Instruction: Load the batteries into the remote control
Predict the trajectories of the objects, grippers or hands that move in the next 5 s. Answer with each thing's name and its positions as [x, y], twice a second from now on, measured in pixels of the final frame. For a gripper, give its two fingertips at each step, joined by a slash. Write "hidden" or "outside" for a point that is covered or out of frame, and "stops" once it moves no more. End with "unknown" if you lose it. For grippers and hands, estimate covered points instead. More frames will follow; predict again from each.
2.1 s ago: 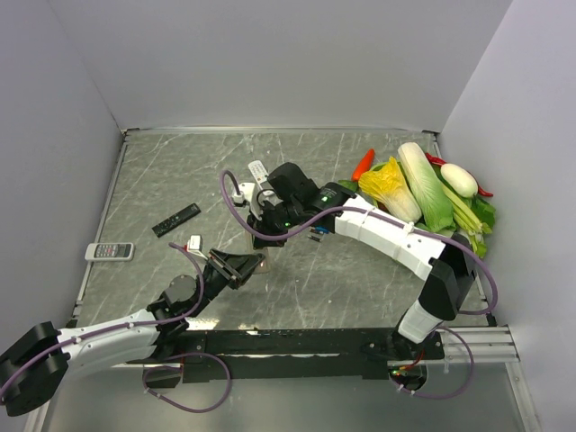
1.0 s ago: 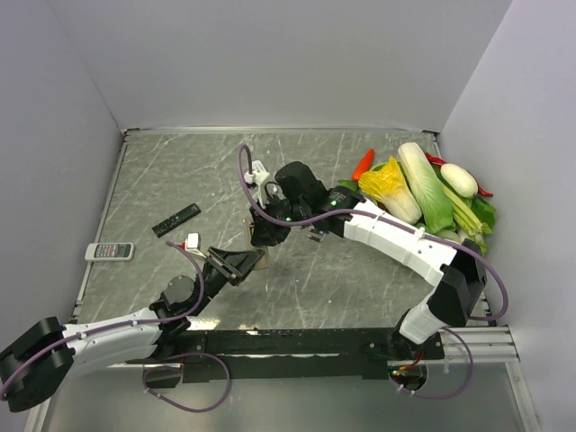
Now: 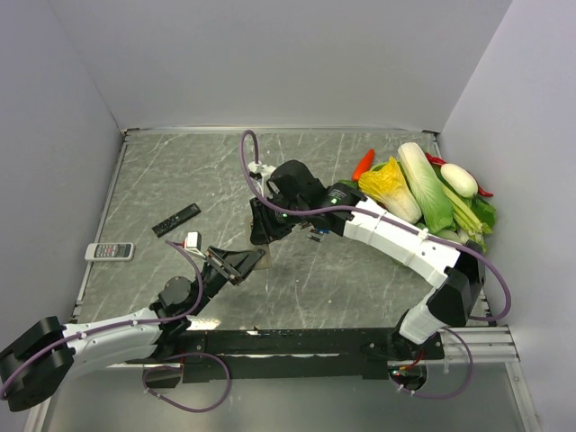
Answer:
beige remote control: [259, 244] [260, 245] [261, 247] [274, 259] [279, 262] [272, 258] [271, 257] [270, 256] [274, 260] [281, 270] [279, 272]
green battery: hidden hidden hidden [275, 257] [304, 321] [309, 349] stops
robot's left gripper: [263, 252]/[263, 250] [264, 252]/[264, 251] [265, 254]/[266, 253] [274, 267]/[274, 266] [275, 272]/[275, 271] [272, 267]/[273, 265] [272, 268]/[274, 266] [274, 266]/[276, 264] [264, 262]/[270, 259] [247, 262]/[259, 257] [255, 260]/[264, 259]
robot's right gripper: [251, 240]/[256, 237] [254, 238]/[255, 237] [256, 239]/[256, 238] [248, 241]/[248, 241] [241, 241]/[241, 240] [264, 223]/[280, 214] [285, 264]/[305, 259] [273, 253]/[280, 253] [272, 250]/[276, 249] [278, 264]/[280, 261] [274, 269]/[275, 265]

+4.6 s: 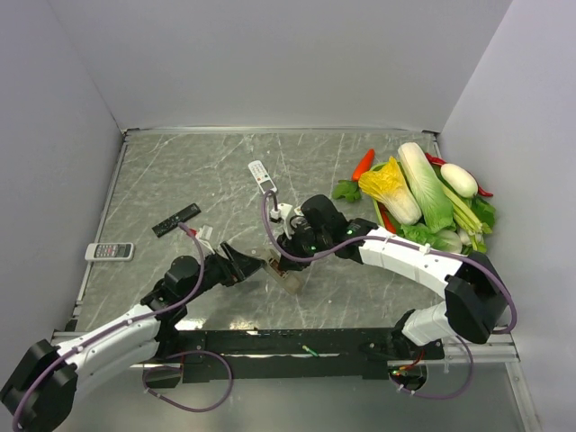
beige remote control: [283, 273] [278, 272] [273, 271] [268, 270] [269, 270] [270, 271] stops
robot's right gripper: [279, 267]/[280, 263] [274, 270]/[275, 266] [272, 270]/[273, 265] [288, 251]/[296, 238] [308, 232]/[313, 228] [314, 237]/[319, 233] [314, 238]/[316, 237] [308, 243]/[308, 243] [272, 251]/[272, 251] [264, 259]/[264, 259] [264, 259]/[264, 259]

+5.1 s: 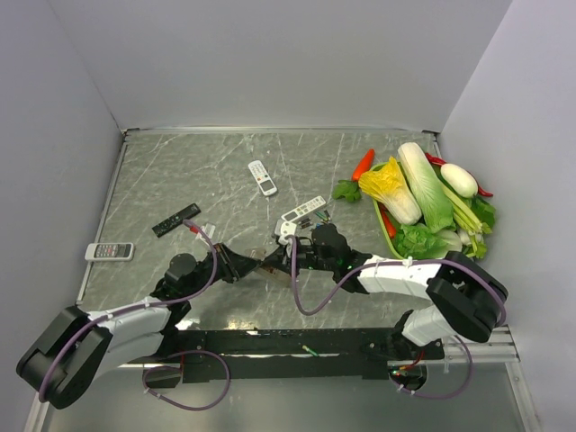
robot's left gripper: [258, 261]/[260, 261] [254, 260]/[256, 259] [253, 261]/[255, 261] [252, 262]/[254, 262] [250, 271]/[255, 269] [243, 281]/[255, 274] [241, 283]/[249, 277] [242, 283]/[250, 278] [244, 284]/[251, 279] stops
robot's right gripper: [264, 260]/[264, 260] [263, 260]/[263, 260] [260, 263]/[260, 263] [260, 263]/[260, 263] [260, 267]/[260, 267] [266, 274]/[266, 274] [264, 274]/[264, 274] [264, 274]/[264, 274] [267, 275]/[267, 275] [268, 276]/[269, 272] [270, 274]/[271, 268]

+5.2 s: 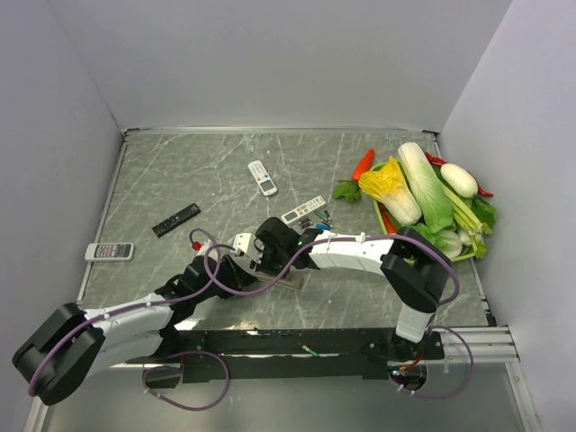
robot's left gripper: [248, 283]/[255, 279] [247, 282]/[256, 277] [247, 282]/[256, 277] [248, 280]/[257, 275] [249, 278]/[258, 274] [249, 278]/[258, 274] [249, 277]/[258, 273] [254, 269]/[262, 267] [263, 275]/[269, 274] [261, 269]/[276, 271] [258, 272]/[271, 275]
robot's right gripper: [271, 273]/[272, 267] [272, 274]/[273, 268] [274, 277]/[277, 267] [272, 276]/[274, 266] [274, 275]/[275, 268] [274, 277]/[276, 269] [275, 279]/[278, 269] [294, 272]/[301, 263] [297, 271]/[305, 264] [299, 279]/[307, 273] [299, 281]/[307, 276]

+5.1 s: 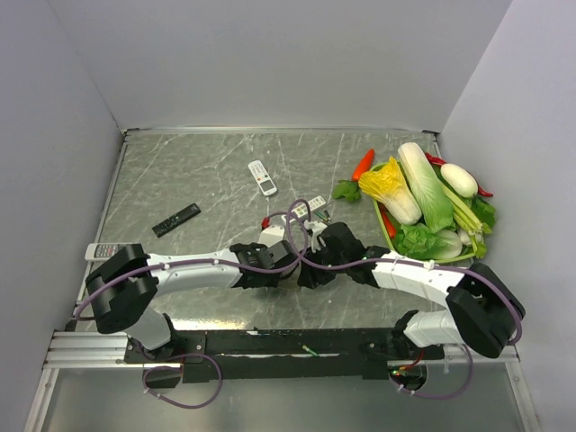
robot's right gripper: [298, 282]/[306, 277] [296, 284]/[304, 280] [297, 287]/[304, 283] [297, 289]/[302, 286] stops

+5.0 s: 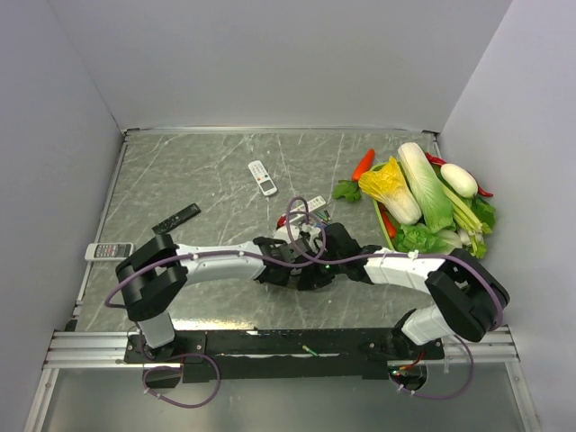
robot's left gripper: [265, 273]/[277, 277] [244, 273]/[265, 273] [227, 288]/[244, 281] [231, 287]/[248, 279] [232, 283]/[248, 276] stops
robot's right gripper: [297, 287]/[300, 286] [292, 271]/[298, 266] [270, 269]/[274, 259] [270, 279]/[272, 270] [270, 279]/[272, 270] [269, 276]/[271, 268] [271, 276]/[273, 269] [271, 276]/[272, 270] [269, 262]/[275, 247] [310, 230]/[315, 225] [317, 237]/[321, 233]

